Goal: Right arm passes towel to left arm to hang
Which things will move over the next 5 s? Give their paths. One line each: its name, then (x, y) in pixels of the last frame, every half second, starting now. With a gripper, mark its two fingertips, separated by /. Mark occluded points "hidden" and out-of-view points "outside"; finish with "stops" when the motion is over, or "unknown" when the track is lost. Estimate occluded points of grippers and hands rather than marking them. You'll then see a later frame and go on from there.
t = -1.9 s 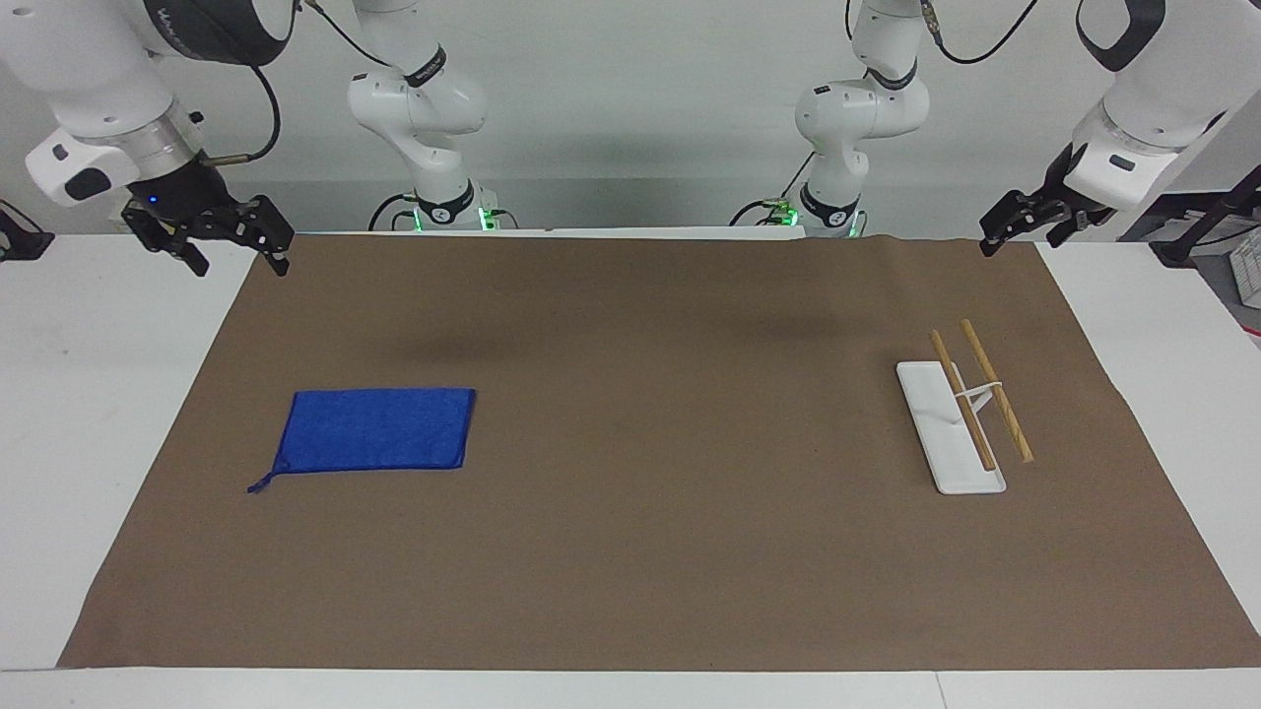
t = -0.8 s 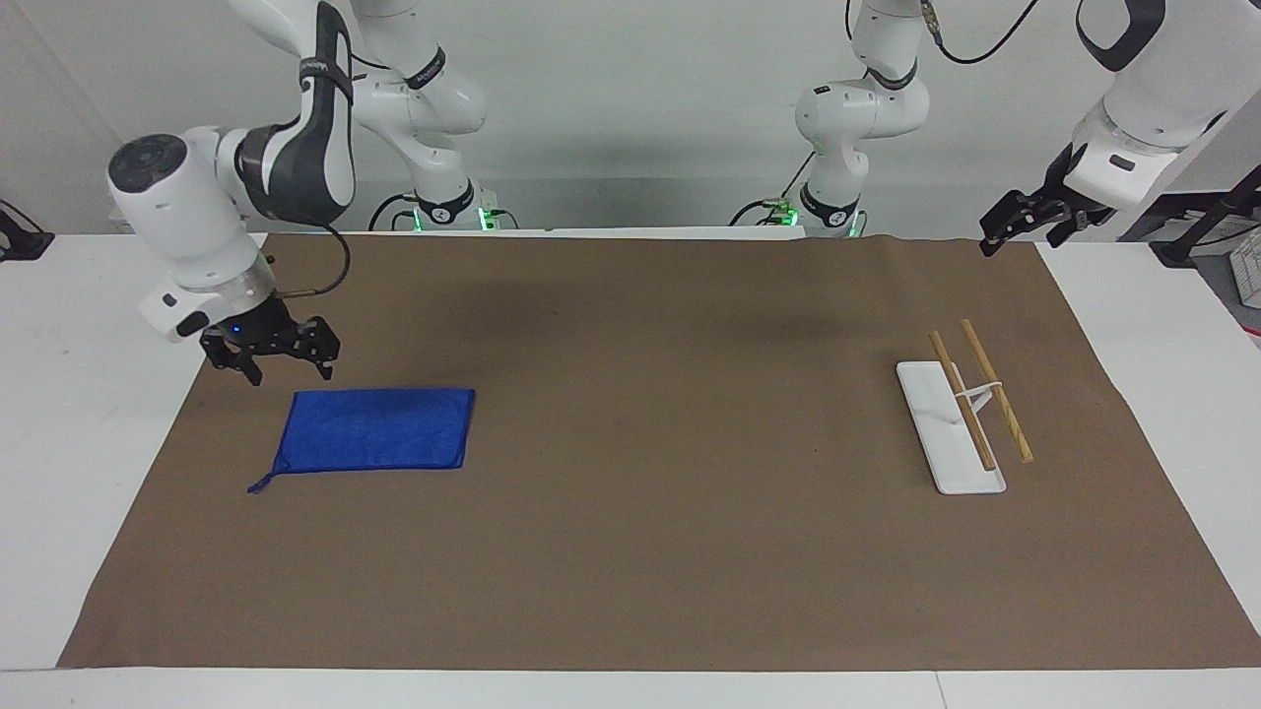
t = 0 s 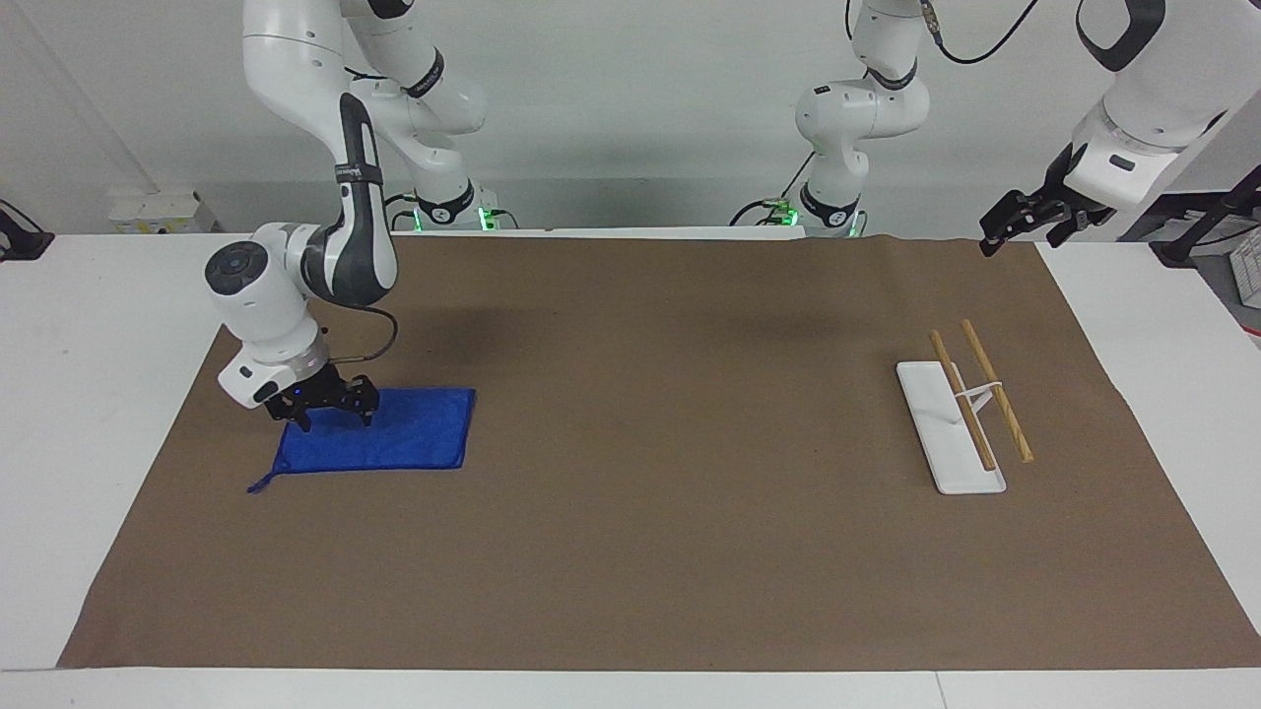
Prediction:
blue towel: (374, 429) (376, 429) (390, 427) (435, 410) (536, 374) (671, 333) (763, 306) (806, 291) stops
robot's left gripper: (990, 250)/(1052, 240) (990, 250)/(1052, 240) (990, 250)/(1052, 240) (990, 250)/(1052, 240) (990, 250)/(1052, 240) (988, 279)/(1028, 249) (937, 298)/(934, 252) (886, 311)/(867, 264) (870, 314)/(852, 270) (858, 307)/(846, 276) (850, 295)/(849, 294)
robot's right gripper: (313, 428)/(369, 423) (328, 432)/(371, 427) (357, 432)/(359, 432) (408, 397)/(410, 397) (554, 346)/(556, 347) (672, 312)/(673, 314) (762, 290)/(762, 292) (793, 275)/(794, 277) stops

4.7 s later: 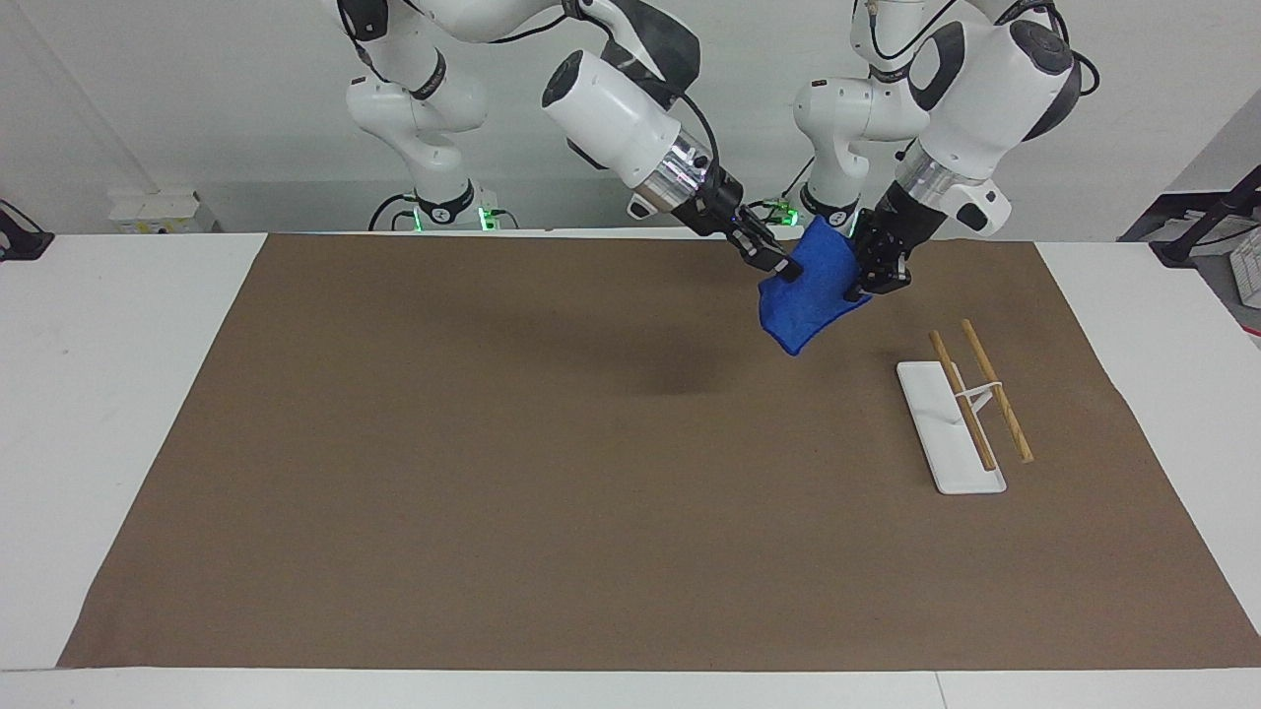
blue towel: (814, 288) (814, 288) (806, 303) (840, 333) (860, 350) (901, 349) (942, 363) (967, 372) (984, 378) (1000, 387) (999, 392)
robot's left gripper: (852, 302)/(846, 286) (850, 295)/(850, 294) (852, 296)/(851, 295) (858, 303)/(858, 302) (912, 313)/(912, 312) (934, 317)/(935, 316) (974, 342)/(974, 341) (1015, 349)/(1015, 348) (1044, 357)/(1045, 357) (1082, 359)/(1082, 358) (1083, 367)/(1083, 366)
robot's right gripper: (796, 274)/(797, 276) (796, 275)/(797, 276) (795, 273)/(798, 278) (752, 285)/(780, 300) (557, 343)/(609, 348) (366, 361)/(425, 365) (241, 312)/(307, 315) (206, 265)/(277, 264) (217, 279)/(288, 278) stops

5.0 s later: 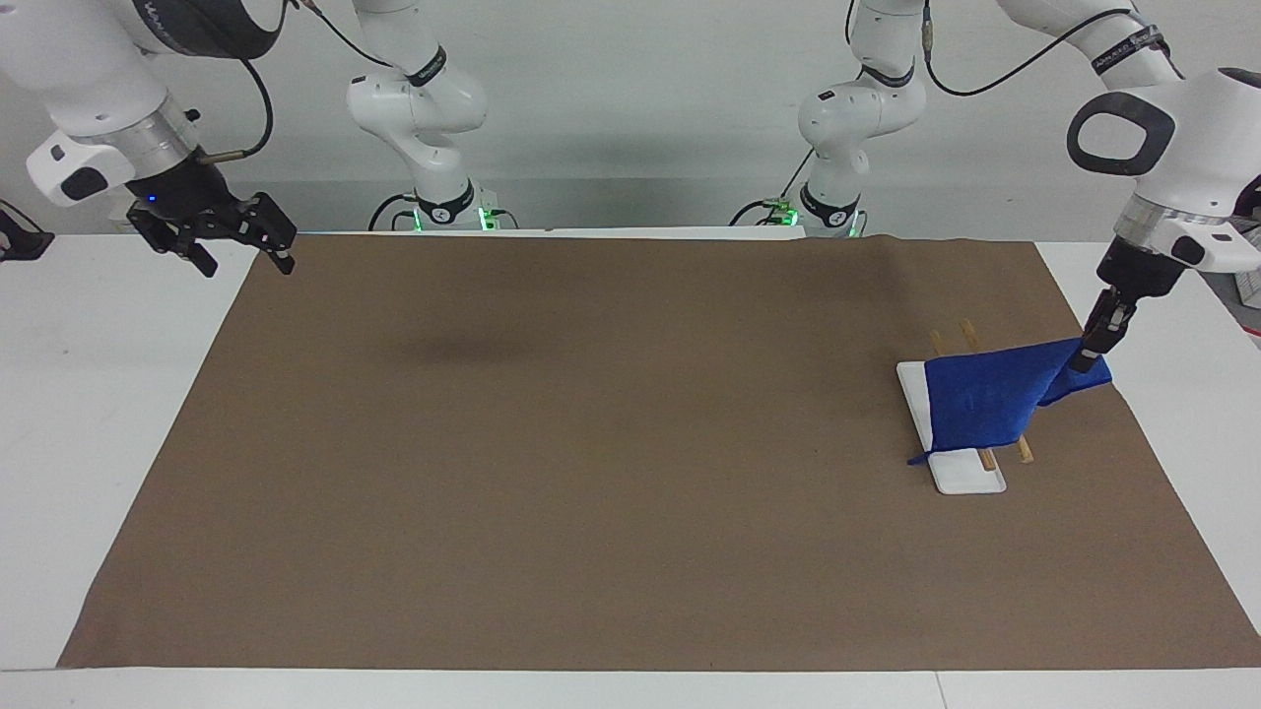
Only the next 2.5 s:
blue towel: (999, 392) (996, 392) (977, 404) (967, 410) stops
robot's left gripper: (1082, 367)/(1082, 366) (1075, 366)/(1075, 365) (1084, 366)/(1087, 359) (1091, 358)/(1109, 330) (1057, 294)/(1099, 271) (985, 249)/(1047, 235)

